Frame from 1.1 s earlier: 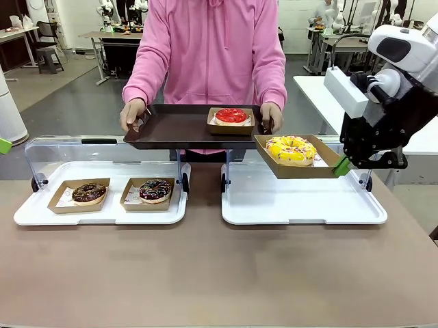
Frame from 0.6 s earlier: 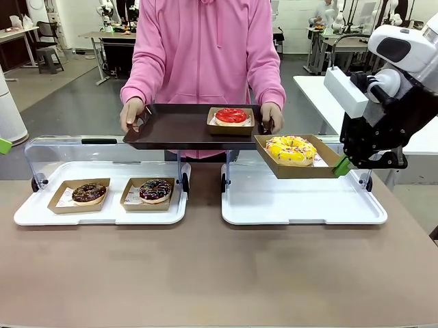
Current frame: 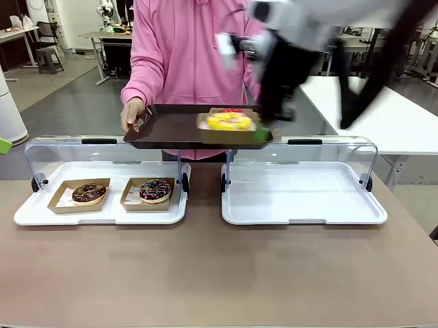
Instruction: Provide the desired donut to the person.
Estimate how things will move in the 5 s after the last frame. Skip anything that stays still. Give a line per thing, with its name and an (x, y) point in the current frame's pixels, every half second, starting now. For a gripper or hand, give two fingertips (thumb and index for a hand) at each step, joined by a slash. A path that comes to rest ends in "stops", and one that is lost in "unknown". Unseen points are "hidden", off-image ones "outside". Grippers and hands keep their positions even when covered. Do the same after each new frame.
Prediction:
yellow donut in cardboard box: (231, 127) (183, 112) (168, 111) (169, 115) (173, 121) (172, 120) (221, 109) (270, 99) (312, 99) (342, 114) (368, 127)
red donut in cardboard box: (231, 120) (231, 120) (231, 120) (231, 120) (231, 120) (229, 119) (258, 104) (286, 90) (304, 81) hidden hidden
dark brown serving tray: (199, 127) (199, 127) (199, 127) (199, 127) (199, 127) (198, 125) (239, 112) (279, 99) (315, 97) (343, 111) (367, 123)
hand on the left: (130, 123)/(128, 132) (130, 123)/(128, 132) (130, 123)/(128, 132) (130, 123)/(128, 132) (130, 122)/(128, 131) (129, 121)/(127, 131) (195, 113)/(196, 122) (261, 105)/(266, 114) (318, 105)/(322, 114) (359, 119)/(358, 128) (391, 130)/(386, 139)
hand on the right: (266, 125)/(273, 132) (266, 125)/(273, 132) (266, 125)/(273, 132) (266, 125)/(273, 132) (265, 124)/(272, 131) (263, 122)/(270, 131) (281, 104)/(290, 109) (299, 85)/(309, 87) (310, 74)/(320, 74) outside outside
robot's right gripper: (263, 139)/(264, 139) (198, 121)/(198, 121) (187, 121)/(187, 121) (187, 123)/(187, 127) (189, 113)/(188, 132) (188, 110)/(187, 131) (191, 111)/(190, 132) (190, 110)/(189, 131) (190, 110)/(189, 131) (201, 103)/(201, 122) (303, 101)/(310, 123)

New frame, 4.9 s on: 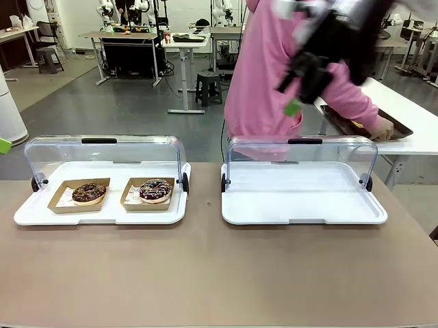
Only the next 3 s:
yellow donut in cardboard box: (365, 126) (373, 127) stops
hand on the left: (392, 130)/(387, 139) (389, 128)/(384, 139) (319, 139)/(318, 149) (219, 157)/(222, 162) (222, 156)/(223, 161) (264, 166)/(258, 173) outside
robot's right gripper: (278, 93)/(284, 114) (357, 144)/(358, 167) (381, 137)/(377, 158) stops

